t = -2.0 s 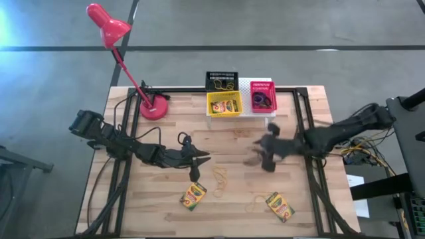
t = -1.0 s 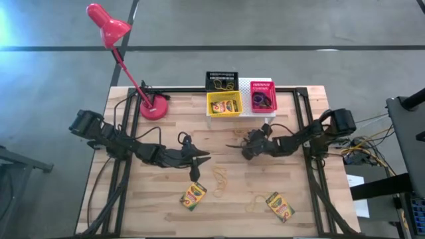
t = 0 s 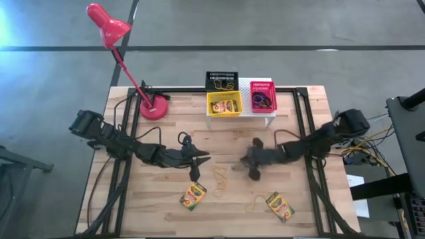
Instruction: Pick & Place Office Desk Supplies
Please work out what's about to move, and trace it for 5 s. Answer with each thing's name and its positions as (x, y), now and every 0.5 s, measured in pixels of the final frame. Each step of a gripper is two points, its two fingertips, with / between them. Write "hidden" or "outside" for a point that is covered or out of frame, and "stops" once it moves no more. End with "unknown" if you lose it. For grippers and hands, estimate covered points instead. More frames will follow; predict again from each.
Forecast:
yellow rubber band: (241, 134) (243, 137) (242, 136) (241, 135) (242, 135) (244, 134) (247, 134) (240, 105) (231, 82) (222, 81) (221, 83)
robot's right gripper: (239, 159)/(239, 159) (244, 159)/(244, 159) (248, 145)/(251, 140) (247, 146)/(250, 140) (244, 153)/(244, 153) (241, 158)/(241, 158) (245, 138)/(245, 138) (248, 93)/(248, 93) (234, 68)/(234, 68) (225, 72)/(225, 72) (226, 77)/(227, 76)

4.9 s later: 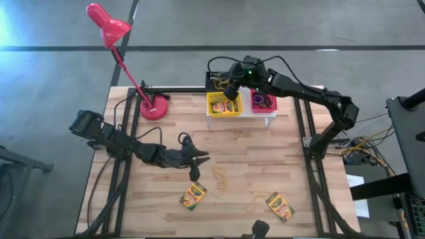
yellow rubber band: (220, 175) (220, 175) (220, 175) (220, 175) (220, 175) (219, 174) (222, 163) (223, 97) (226, 78) (225, 82) (224, 85)
robot's left gripper: (209, 154)/(210, 158) (209, 154)/(210, 158) (210, 162)/(210, 166) (219, 169)/(218, 174) (215, 169)/(214, 173) (215, 172)/(215, 172) (222, 156)/(222, 156) (223, 92)/(223, 92) (220, 72)/(220, 72) (218, 76)/(219, 78) (210, 90)/(213, 95)
robot's right gripper: (225, 75)/(225, 75) (231, 103)/(233, 98) (251, 176)/(250, 171) (249, 166)/(250, 163) (248, 164)/(249, 162) (248, 164)/(249, 161) (247, 163)/(248, 160) stops

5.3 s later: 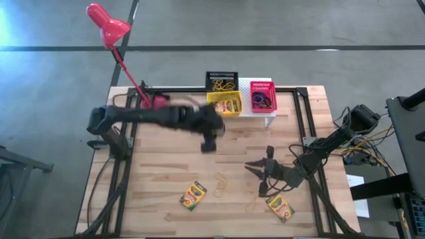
yellow crayon box: (280, 206) (280, 206) (280, 206) (279, 207) (267, 193) (254, 179) (250, 173) (249, 167) (248, 164) (247, 163) (240, 161)
yellow rubber band: (257, 202) (257, 202) (257, 202) (257, 202) (253, 196) (249, 186) (246, 179) (244, 173) (243, 171) (241, 173) (235, 172)
robot's left gripper: (220, 127)/(220, 133) (221, 169)/(221, 175) (219, 166)/(219, 172) (220, 165)/(220, 171) (220, 165)/(220, 171) (220, 165)/(220, 171) (221, 165)/(221, 170) (221, 162)/(221, 168) (221, 162)/(222, 168) (223, 157)/(224, 161) (222, 164)/(222, 169)
robot's right gripper: (245, 167)/(245, 164) (256, 193)/(256, 189) (284, 218)/(284, 215) (281, 208)/(281, 206) (268, 196)/(268, 194) (248, 170)/(249, 168) (259, 195)/(258, 193) (238, 176)/(238, 174) (256, 173)/(256, 171) (247, 174)/(247, 173) (232, 161)/(233, 159)

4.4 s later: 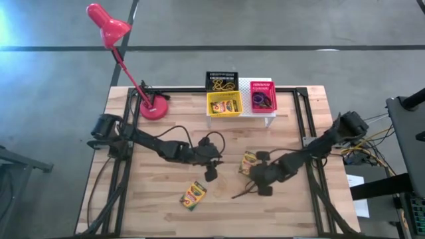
yellow crayon box: (248, 163) (242, 161) (236, 160) (235, 163) (233, 165) (234, 165) (235, 165) (235, 165) (233, 159) (229, 137) (225, 104)
yellow rubber band: (242, 173) (236, 172) (232, 171) (231, 172) (230, 174) stops
robot's left gripper: (222, 158)/(223, 162) (222, 159)/(223, 164) (227, 167)/(227, 172) (227, 158)/(227, 162) (222, 158)/(222, 162) (219, 168)/(219, 168) (223, 169)/(223, 169) (223, 168)/(223, 168) (219, 162)/(219, 163) (205, 145)/(205, 146) (203, 146)/(203, 147)
robot's right gripper: (253, 175)/(253, 174) (229, 163)/(229, 161) (242, 150)/(243, 149) (245, 158)/(246, 156) (242, 170)/(243, 168) (241, 169)/(244, 163) (239, 170)/(244, 164) (238, 168)/(241, 164) (239, 166)/(239, 166) (239, 136)/(240, 135) (231, 105)/(232, 105)

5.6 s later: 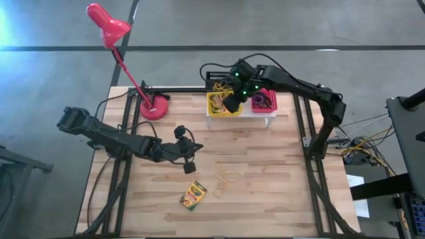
yellow rubber band: (230, 176) (230, 176) (230, 176) (230, 176) (230, 176) (230, 176) (239, 176) (243, 169) (235, 146) (221, 102) (217, 85)
robot's right gripper: (227, 105)/(228, 104) (229, 106)/(233, 102) (236, 107)/(239, 101) (244, 165)/(245, 157) (238, 180)/(238, 172) (237, 185)/(235, 172) (241, 176)/(241, 170) (243, 166)/(243, 166) (234, 140)/(234, 140) (225, 85)/(225, 85) (228, 78)/(228, 77)

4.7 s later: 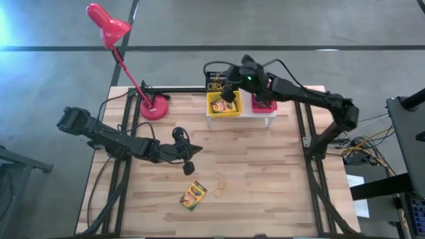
yellow rubber band: (220, 185) (220, 185) (220, 185) (220, 185) (220, 185) (220, 185) (223, 184) (225, 157) (227, 101) (219, 85) (218, 86)
robot's right gripper: (223, 74)/(223, 74) (231, 79)/(232, 76) (232, 100)/(235, 93) (233, 166)/(233, 159) (230, 182)/(227, 174) (226, 190)/(221, 185) (227, 183)/(227, 183) (224, 160)/(224, 160) (226, 89)/(226, 89) (223, 80)/(224, 79) (229, 93)/(230, 88)

